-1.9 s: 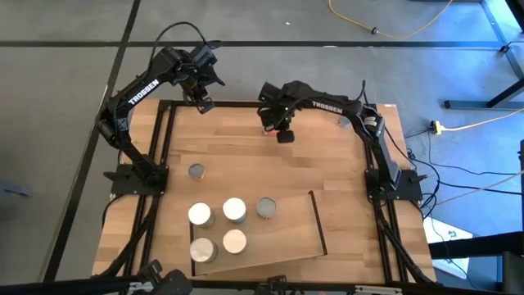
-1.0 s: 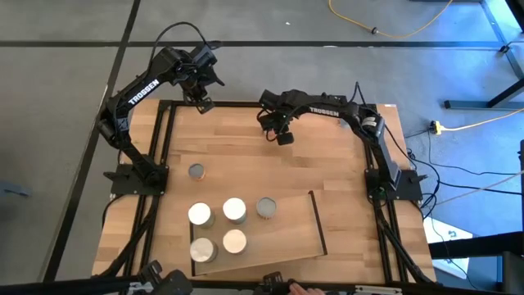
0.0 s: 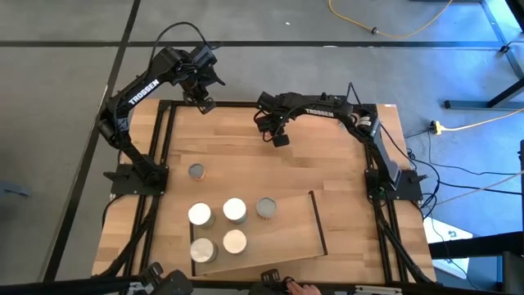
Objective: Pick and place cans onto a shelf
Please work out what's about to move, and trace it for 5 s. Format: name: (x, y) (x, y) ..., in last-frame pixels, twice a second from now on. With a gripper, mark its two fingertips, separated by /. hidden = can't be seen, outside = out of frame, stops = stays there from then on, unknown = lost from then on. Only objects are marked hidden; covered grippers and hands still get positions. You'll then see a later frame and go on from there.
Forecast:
red can with grey lid: (269, 128) hidden hidden (275, 157) (281, 196) (282, 223) (276, 228) (269, 235) (271, 239) (269, 243) (268, 243)
robot's left gripper: (203, 99)/(203, 99) (205, 101)/(205, 101) (207, 104)/(207, 104) (211, 108)/(211, 108) (214, 111)/(214, 111) (219, 120)/(219, 120) (231, 146)/(231, 146) (229, 153)/(229, 153) stops
robot's right gripper: (271, 134)/(270, 130) (273, 128)/(273, 127) (274, 125)/(274, 125) (279, 161)/(279, 161) (290, 207)/(290, 206) (298, 231)/(297, 230) (288, 234)/(287, 233) (280, 241)/(279, 241) (281, 244)/(281, 244) (279, 248)/(278, 248) (278, 248)/(276, 246)

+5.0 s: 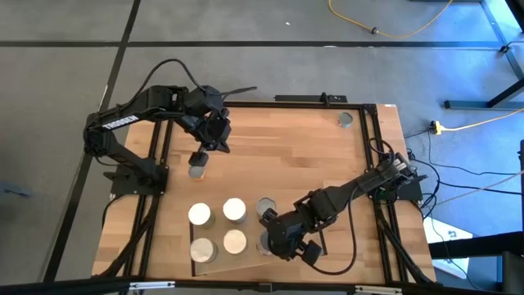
robot's left gripper: (230, 152)/(230, 152) (230, 152)/(230, 152) (230, 152)/(230, 152) (230, 152)/(230, 152) (229, 151)/(229, 151) (225, 139)/(225, 139) (221, 118)/(221, 118) (216, 104)/(216, 105) (196, 117)/(199, 119) (191, 143)/(193, 145) (196, 160)/(196, 162)
robot's right gripper: (278, 248)/(276, 246) (275, 243)/(273, 241) (275, 241)/(274, 240) (276, 243)/(273, 239) (277, 240)/(273, 237) (275, 198)/(275, 197) (285, 142)/(285, 142) (309, 94)/(309, 93) (318, 91)/(320, 87) stops

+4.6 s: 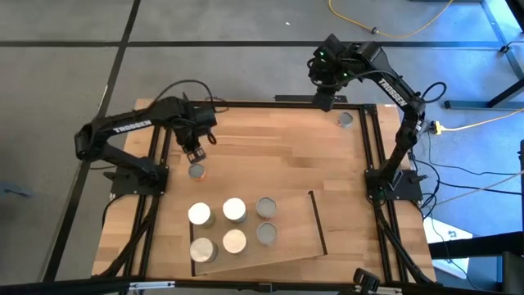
orange can with grey lid: (196, 172) (196, 172) (196, 172) (197, 172) (198, 171) (202, 165) (216, 142) (243, 126) (270, 146) (287, 179) (291, 192)
robot's left gripper: (191, 146)/(193, 148) (196, 162)/(196, 164) (198, 162)/(198, 165) (200, 163)/(199, 166) (202, 163)/(201, 166) (206, 161)/(206, 161) (214, 136)/(214, 136) (238, 111)/(238, 111) (273, 139)/(273, 139) (292, 169)/(292, 169) (294, 188)/(294, 188)

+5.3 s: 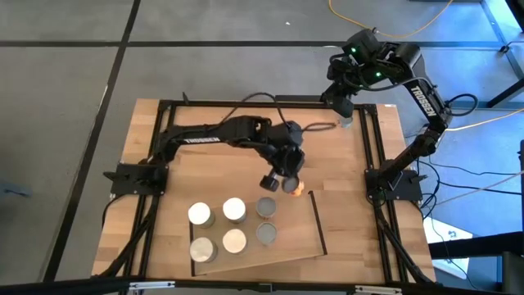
orange can with grey lid: (292, 186) (291, 197) (291, 203) stops
robot's left gripper: (296, 175)/(296, 175) (297, 191)/(297, 191) (297, 195)/(297, 195) (297, 196)/(296, 196) (298, 194)/(296, 196) (298, 170)/(297, 172) (288, 136)/(287, 139) (277, 116)/(278, 119) stops
robot's right gripper: (323, 99)/(324, 94) (323, 99)/(324, 94) (323, 99)/(324, 94) (323, 99)/(324, 94) (323, 99)/(324, 94) (324, 97)/(325, 93) (338, 94)/(342, 92) (340, 103)/(344, 102) (342, 117)/(346, 116) (340, 121)/(343, 120) (338, 125)/(342, 124)

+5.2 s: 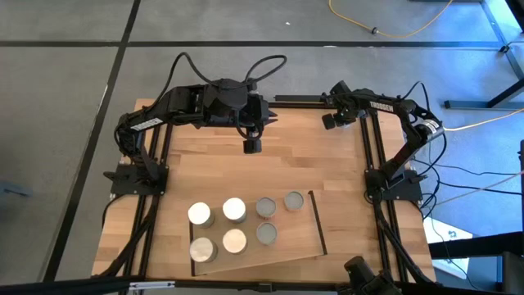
pink can with grey lid: (345, 120) (343, 123) (342, 117) (333, 123) (315, 166) (300, 217) hidden hidden hidden (300, 233) (300, 233)
robot's left gripper: (277, 116)/(277, 119) (277, 116)/(277, 119) (277, 116)/(277, 119) (267, 109)/(267, 112) (262, 109)/(262, 112) (258, 113)/(258, 116) (258, 113)/(258, 116) (259, 112)/(259, 115) (259, 112)/(259, 115) (259, 112)/(259, 116) (242, 113)/(242, 115)
robot's right gripper: (338, 125)/(342, 124) (339, 124)/(339, 124) (335, 119)/(336, 118) (332, 129)/(332, 129) (320, 173)/(320, 172) (308, 224)/(307, 223) (303, 242)/(303, 241) (301, 241)/(301, 240) (302, 241)/(301, 239) (306, 241)/(305, 238) (294, 202)/(294, 202)

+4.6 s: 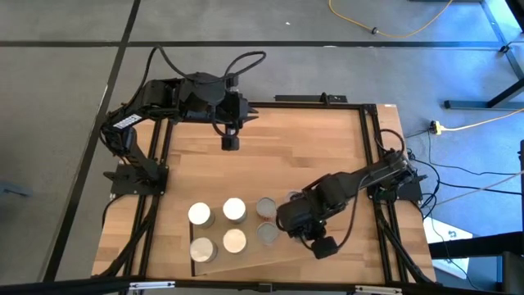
orange can with grey lid: (294, 201) (294, 201) (294, 201) (294, 201) (294, 201) (295, 202) (297, 208) (300, 215) stops
pink can with grey lid: (300, 233) (300, 233) (300, 233) (300, 234) (300, 234) (301, 235) (302, 242) (304, 248) stops
can with grey lid: (266, 208) (266, 208) (266, 208) (266, 208) (266, 208) (267, 209) (269, 213) (272, 217) stops
robot's left gripper: (259, 112)/(259, 116) (234, 115)/(234, 115) (218, 118)/(218, 118) (195, 148)/(195, 148) (184, 176)/(184, 176) (189, 196)/(189, 196) (191, 201)/(191, 201) (194, 203)/(194, 203) (194, 202)/(194, 202) (190, 187)/(190, 187) (190, 153)/(190, 153)
robot's right gripper: (307, 239)/(306, 237) (293, 188)/(293, 188) (310, 155)/(310, 155) (310, 162)/(310, 162) (308, 181)/(308, 181) (307, 193)/(307, 193) (309, 201)/(309, 201) (311, 210)/(311, 210) (311, 209)/(311, 209) (311, 197)/(311, 197) (317, 172)/(317, 172)

